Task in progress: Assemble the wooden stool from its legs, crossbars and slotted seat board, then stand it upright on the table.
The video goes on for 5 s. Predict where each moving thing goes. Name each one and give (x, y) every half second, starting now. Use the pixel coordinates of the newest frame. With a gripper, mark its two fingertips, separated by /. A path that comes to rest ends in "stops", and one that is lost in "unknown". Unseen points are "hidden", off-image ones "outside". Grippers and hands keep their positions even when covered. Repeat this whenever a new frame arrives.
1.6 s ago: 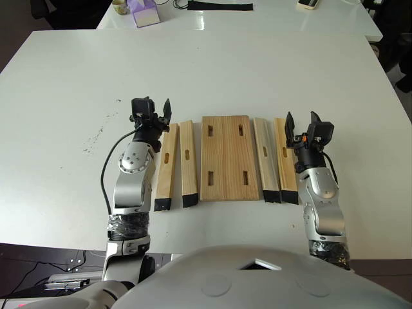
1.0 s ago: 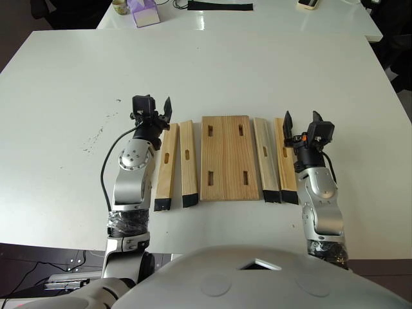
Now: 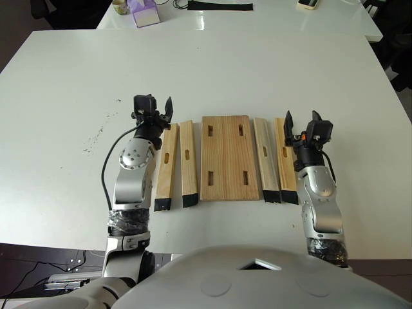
short wooden crossbar: hidden hidden hidden (146, 165) (145, 165) (143, 160) (137, 135) (191, 49) (236, 86) (242, 122) (239, 133)
left gripper: (150, 94)/(170, 97) (140, 120)/(159, 124) (130, 146)/(148, 151) (125, 162)/(143, 168) (130, 164)/(146, 170) (133, 161)/(147, 166) (131, 138)/(141, 140) (182, 54)/(194, 65) (221, 93)/(229, 110) (227, 127)/(231, 146) (225, 136)/(229, 155)
right gripper: (288, 110)/(313, 110) (298, 118)/(324, 120) (308, 125)/(334, 130) (313, 128)/(339, 134) (311, 123)/(337, 128) (310, 117)/(337, 121) (316, 107)/(344, 110) (282, 84)/(302, 66) (247, 123)/(257, 88) (242, 143)/(243, 105) (238, 152)/(235, 116)

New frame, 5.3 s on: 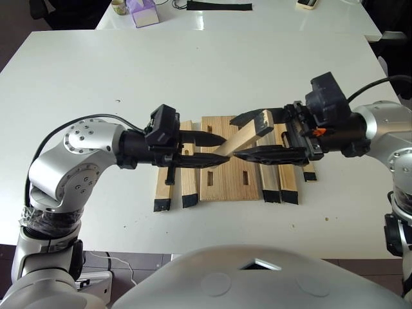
short wooden crossbar: (239, 139) (248, 131) (277, 131) (305, 131) (305, 136) (303, 149) (294, 144) (289, 145) (285, 147) (288, 142) (288, 142)
wooden leg with black tip: (286, 160) (286, 160) (286, 160) (286, 160) (286, 160) (288, 164) (281, 162) (279, 164) (278, 165) (279, 161) (280, 161)
left gripper: (227, 140)/(230, 159) (232, 133)/(234, 151) (217, 122)/(223, 140) (202, 111)/(211, 128) (202, 113)/(212, 131) (204, 115)/(214, 133) (212, 120)/(221, 137) (215, 122)/(224, 140) (218, 124)/(226, 142) (219, 124)/(227, 142) (216, 120)/(225, 139)
right gripper: (233, 154)/(229, 122) (233, 140)/(232, 121) (263, 139)/(263, 122) (293, 139)/(293, 124) (294, 143)/(294, 129) (294, 155)/(293, 142) (284, 149)/(283, 138) (277, 156)/(278, 143) (271, 162)/(273, 147) (274, 151)/(279, 133) (267, 95)/(279, 71)

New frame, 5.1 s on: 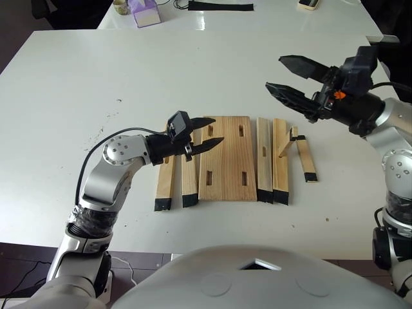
short wooden crossbar: (288, 142) (288, 142) (294, 141) (291, 140) (287, 140) (290, 139) (290, 139) (290, 139) (293, 128) (314, 81) (332, 36)
wooden leg with black tip: (280, 162) (280, 162) (281, 162) (281, 160) (281, 159) (284, 158) (285, 158) (285, 157) (286, 148) (286, 109) (254, 75)
left gripper: (216, 120)/(225, 138) (218, 119)/(225, 137) (209, 115)/(220, 132) (210, 116)/(220, 133) (210, 117)/(221, 133) (206, 123)/(217, 137) (204, 124)/(216, 138) (205, 125)/(218, 138) (204, 122)/(217, 136) (202, 110)/(215, 125) (221, 84)/(228, 111)
right gripper: (265, 84)/(279, 59) (256, 109)/(267, 92) (256, 172)/(257, 147) (262, 186)/(263, 164) (267, 200)/(269, 180) (282, 172)/(292, 155) (280, 169)/(306, 155) (282, 174)/(305, 165) (286, 164)/(301, 158) (293, 133)/(307, 125) (304, 131)/(304, 109)

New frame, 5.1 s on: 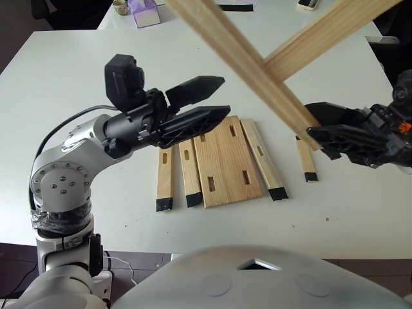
short wooden crossbar: (336, 27) (311, 59) (298, 79) (253, 119) (228, 148) (227, 154) (224, 152) (225, 156) (227, 161) (229, 160) (229, 156)
wooden leg with black tip: (248, 68) (221, 100) (217, 110) (195, 134) (181, 155) (178, 159) (175, 156) (176, 159) (179, 163) (181, 162) (182, 158)
left gripper: (225, 79)/(230, 108) (233, 92)/(240, 115) (236, 99)/(238, 120) (209, 125)/(213, 145) (193, 146)/(197, 167) (192, 150)/(195, 171) (189, 148)/(192, 169) (190, 150)/(193, 172) (193, 154)/(195, 176) (194, 153)/(197, 176) (194, 150)/(198, 171)
right gripper: (306, 131)/(304, 106) (285, 153)/(282, 127) (279, 157)/(275, 132) (304, 142)/(305, 122) (317, 135)/(322, 118) (311, 139)/(318, 123) (307, 142)/(314, 126) (304, 144)/(312, 128) (302, 146)/(310, 131) stops

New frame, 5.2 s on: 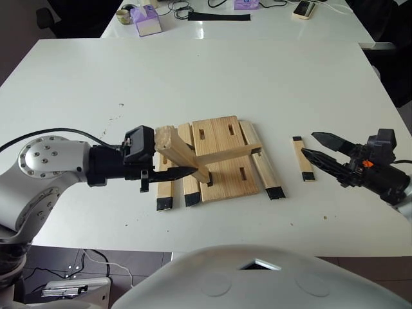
short wooden crossbar: (229, 154) (226, 148) (226, 148) (224, 152) (225, 153) (227, 163) (232, 165) (233, 156) (231, 152) stops
wooden leg with black tip: (183, 156) (181, 150) (177, 148) (177, 152) (179, 153) (181, 161) (187, 163) (190, 154) (188, 150) stops
wooden leg with black tip: (188, 164) (187, 164) (187, 164) (187, 164) (187, 164) (181, 165) stops
slotted wooden seat board: (223, 159) (222, 158) (221, 158) (221, 158) (221, 158) (219, 158) (224, 157) (226, 152) (226, 147) stops
left gripper: (194, 149)/(198, 169) (192, 143)/(196, 162) (190, 142)/(194, 163) (190, 145)/(194, 166) (192, 147)/(195, 167) (194, 154)/(196, 175) (200, 155)/(202, 176) (197, 146)/(203, 168) (182, 145)/(189, 169) (168, 157)/(176, 178) (156, 171)/(169, 185)
right gripper: (301, 149)/(312, 133) (301, 148)/(313, 132) (301, 148)/(312, 132) (298, 150)/(310, 134) (297, 149)/(309, 133) (297, 148)/(308, 132) (295, 149)/(305, 132) (294, 144)/(303, 127) (295, 148)/(305, 131) (297, 156)/(308, 140) (299, 163)/(312, 148)

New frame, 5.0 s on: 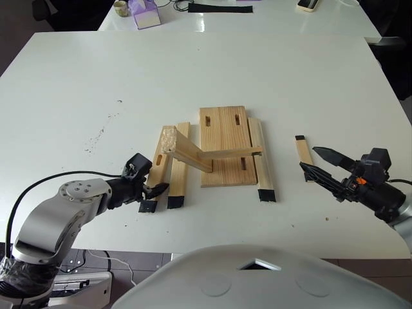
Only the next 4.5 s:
wooden leg with black tip: (158, 169) (148, 167) (151, 163) (143, 84) (198, 22) (282, 36) (303, 57) (308, 66) (315, 56) (328, 103)
left gripper: (156, 171)/(169, 185) (139, 170)/(154, 183) (138, 168)/(151, 179) (130, 101)/(145, 107) (181, 32)/(203, 54) (226, 63)/(242, 97) (236, 86)/(247, 121) (242, 84)/(249, 116) (241, 34)/(251, 61) (165, 78)/(178, 95)
right gripper: (299, 163)/(312, 148) (294, 168)/(308, 154) (294, 167)/(308, 153) (304, 149)/(319, 135) (343, 77)/(338, 44) (305, 78)/(316, 43) (286, 87)/(288, 53) (282, 88)/(277, 54) (290, 76)/(288, 45) (297, 119)/(303, 97)

